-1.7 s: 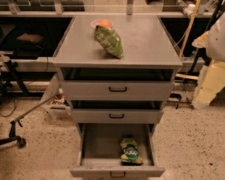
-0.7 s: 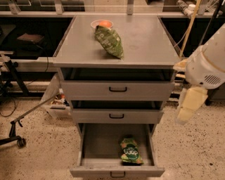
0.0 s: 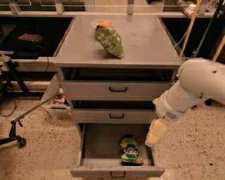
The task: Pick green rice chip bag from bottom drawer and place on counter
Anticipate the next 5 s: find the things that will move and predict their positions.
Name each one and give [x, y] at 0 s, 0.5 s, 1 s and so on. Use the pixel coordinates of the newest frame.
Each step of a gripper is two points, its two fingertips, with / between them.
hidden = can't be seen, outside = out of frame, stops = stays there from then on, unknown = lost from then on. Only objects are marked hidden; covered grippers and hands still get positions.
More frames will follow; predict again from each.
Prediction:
robot gripper: [149, 145]/[153, 102] [135, 150]/[142, 115] [128, 150]/[137, 120] [126, 148]/[134, 122] [123, 147]/[131, 124] [127, 143]/[134, 123] [130, 143]/[138, 123] [132, 146]/[141, 126] [134, 149]/[143, 130] [133, 152]/[142, 133] [130, 158]/[139, 138]

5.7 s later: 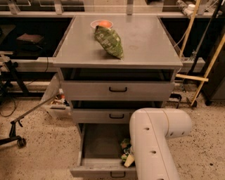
robot gripper: [126, 166]/[135, 144] [126, 166]/[134, 144] [126, 166]/[134, 144] [117, 154]/[126, 134] [116, 149]/[125, 130] [123, 150]/[132, 133] [127, 152]/[136, 137] [129, 153]/[137, 141] [128, 156]/[136, 144] [128, 158]/[136, 146] [127, 161]/[135, 148]

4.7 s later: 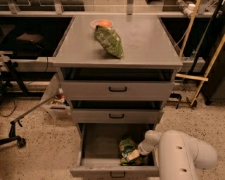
green rice chip bag: [130, 153] [129, 152] [129, 151] [130, 148] [134, 146] [145, 136] [149, 135] [151, 135] [156, 134] [179, 138] [184, 138]
robot gripper: [128, 159]/[135, 146] [127, 162]/[134, 149] [128, 162]/[133, 153] [131, 159]/[134, 154] [136, 154]/[137, 150] [145, 142]/[147, 139] [148, 134]/[150, 130] [149, 133]/[152, 130] [155, 132]/[157, 129] [177, 136]/[182, 133] [182, 136]/[188, 132]

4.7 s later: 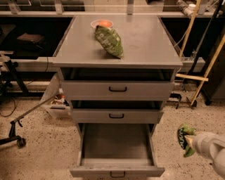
green rice chip bag: [187, 140] [183, 137] [179, 134] [169, 128] [146, 115] [128, 101] [132, 81] [145, 54] [157, 18] [164, 9] [162, 19]
robot gripper: [185, 137]/[190, 134] [181, 136]/[187, 131] [176, 134]/[185, 129] [166, 128]/[176, 122] [144, 115]/[154, 108] [124, 98]/[134, 90] [128, 76]/[137, 69] [143, 47]/[152, 41] [156, 9]/[163, 4] [162, 4]/[169, 1] [160, 17]/[166, 13]

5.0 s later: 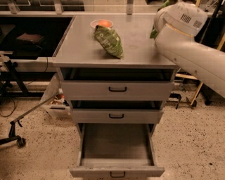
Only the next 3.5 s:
green rice chip bag: [162, 19] [155, 32] [152, 37] [149, 39] [144, 43] [140, 46] stops
robot gripper: [160, 17]/[166, 13] [152, 30]/[158, 27] [148, 34]/[154, 31] [142, 35]/[159, 32] [135, 38]/[162, 33] [131, 39]/[167, 34] [142, 34]/[183, 29] [152, 29]/[197, 25]

